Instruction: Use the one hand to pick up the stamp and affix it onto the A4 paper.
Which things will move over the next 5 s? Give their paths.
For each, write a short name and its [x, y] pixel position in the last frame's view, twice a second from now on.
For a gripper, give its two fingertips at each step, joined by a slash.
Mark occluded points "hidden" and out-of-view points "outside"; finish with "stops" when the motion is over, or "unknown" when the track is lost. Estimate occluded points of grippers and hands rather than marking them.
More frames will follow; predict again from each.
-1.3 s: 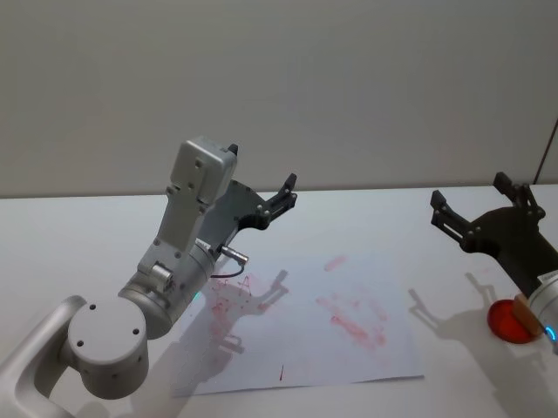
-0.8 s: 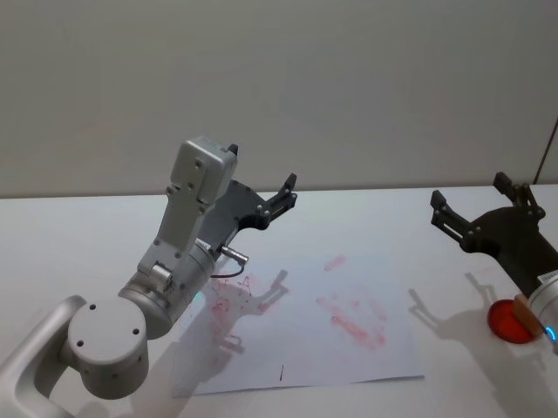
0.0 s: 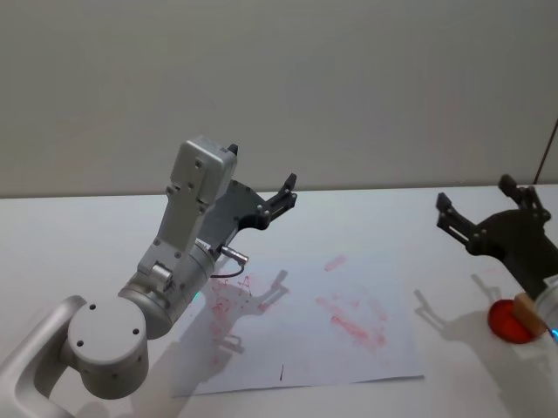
wooden stamp: [531, 313] [531, 313] [531, 313] [531, 313] [532, 313] [533, 312] [529, 302] [501, 273] [440, 259] [392, 284] [379, 312]
robot's right gripper: [442, 203]/[501, 185] [515, 249]/outside [556, 310]/outside [537, 328]/outside [519, 326]/outside [522, 320]/[553, 307] [530, 315]/[543, 310] [504, 278]/[516, 273] [440, 257]/[451, 251] [382, 299]/[391, 292] [371, 334]/[379, 326]

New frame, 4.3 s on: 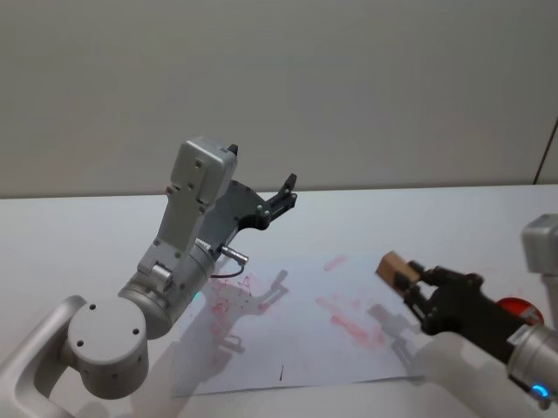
wooden stamp: [398, 273] [384, 301] [371, 329] [376, 310] [424, 236] [514, 223] [548, 256] [545, 284] [541, 299] [541, 308] [539, 310]
robot's right gripper: [400, 278]/[410, 271] [372, 325]/[380, 317] [371, 341]/[380, 333] [376, 320]/[385, 312] [423, 244]/[434, 239] [510, 231]/[522, 227] [556, 265]/outside [543, 295]/[555, 290] [539, 309]/[551, 305] [537, 315]/[550, 311] [523, 321]/outside

